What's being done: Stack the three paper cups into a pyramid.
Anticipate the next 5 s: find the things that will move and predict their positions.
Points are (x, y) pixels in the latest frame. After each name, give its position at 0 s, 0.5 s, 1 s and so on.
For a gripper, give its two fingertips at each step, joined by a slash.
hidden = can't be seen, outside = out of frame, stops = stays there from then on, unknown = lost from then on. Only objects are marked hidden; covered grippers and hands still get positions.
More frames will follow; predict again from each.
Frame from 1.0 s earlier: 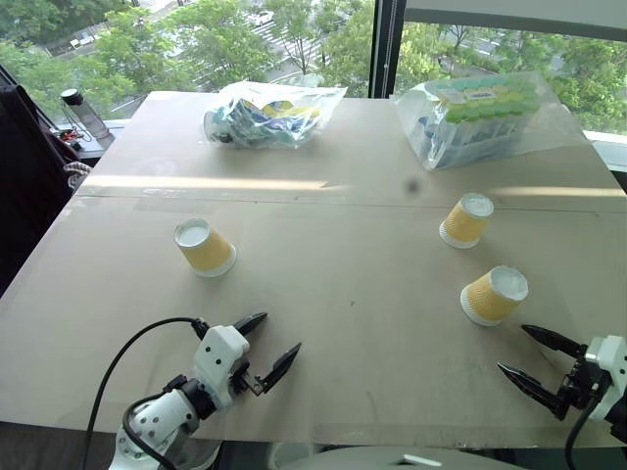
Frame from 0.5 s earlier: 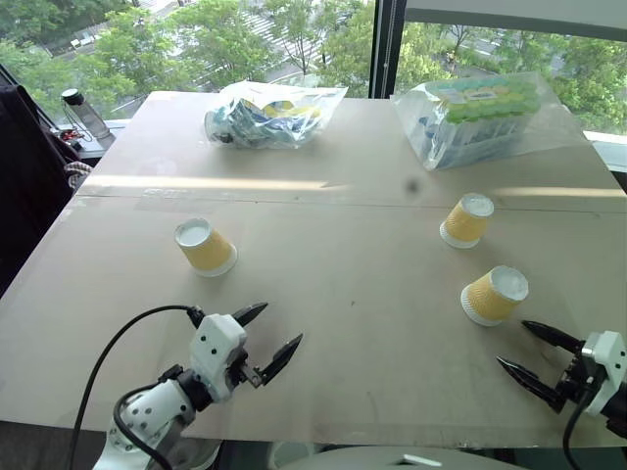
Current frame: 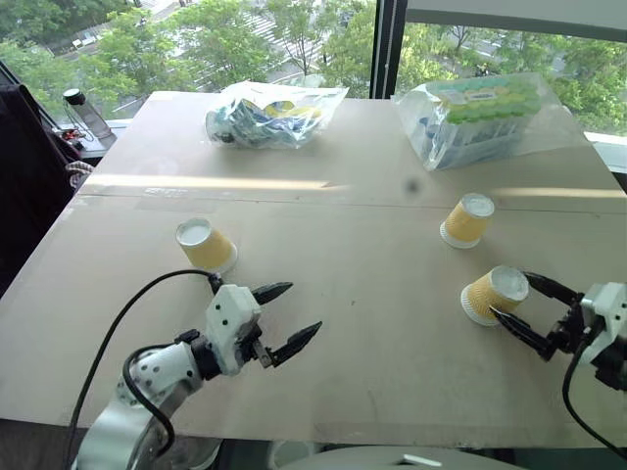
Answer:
yellow paper cup: (494, 296) (490, 294) (451, 281) (390, 258) (329, 234) stops
yellow paper cup: (466, 220) (466, 220) (464, 220) (461, 219) (458, 217) (458, 217) (458, 217) (433, 222) (403, 227) (381, 234) (374, 239)
left gripper: (293, 284)/(322, 321) (316, 290)/(326, 348) (303, 287)/(316, 342) (277, 274)/(300, 317) (250, 261)/(284, 292) (279, 247)/(311, 282) (312, 229)/(340, 268) (302, 235)/(332, 272) (289, 244)/(322, 277) (278, 249)/(312, 280) (276, 252)/(312, 283)
right gripper: (489, 307)/(516, 272) (467, 294)/(493, 261) (427, 273)/(449, 247) (363, 252)/(385, 222) (300, 231)/(321, 197) (364, 217)/(390, 190) (442, 205)/(475, 187) (415, 209)/(444, 192) (385, 215)/(409, 198) (362, 224)/(383, 205) (356, 230)/(375, 210)

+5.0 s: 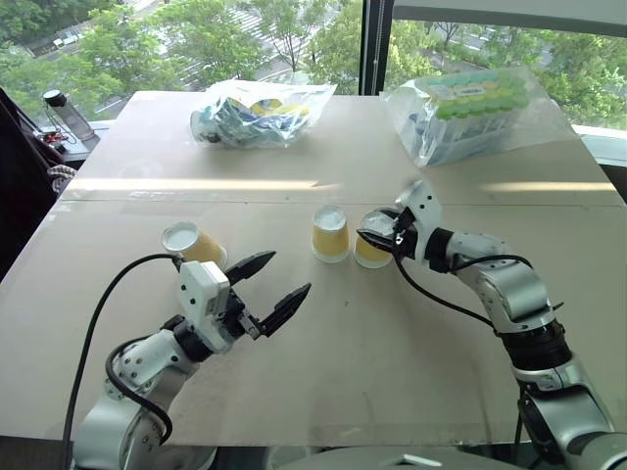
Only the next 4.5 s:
yellow paper cup: (194, 251) (195, 250) (197, 250) (197, 247) (196, 246) (228, 232) (314, 196) (367, 184) (361, 191) (356, 197)
left gripper: (276, 252)/(312, 283) (258, 251)/(298, 277) (234, 251)/(282, 270) (161, 236)/(215, 238) (163, 236)/(209, 233) (201, 218)/(238, 218) (298, 172)/(324, 189) (357, 151)/(377, 182) (352, 158)/(373, 194) (346, 164)/(368, 206)
right gripper: (356, 230)/(375, 210) (370, 252)/(389, 224) (389, 280)/(408, 242) (415, 303)/(423, 252) (412, 298)/(421, 241) (419, 291)/(432, 236) (440, 281)/(463, 231) (452, 272)/(484, 226) stops

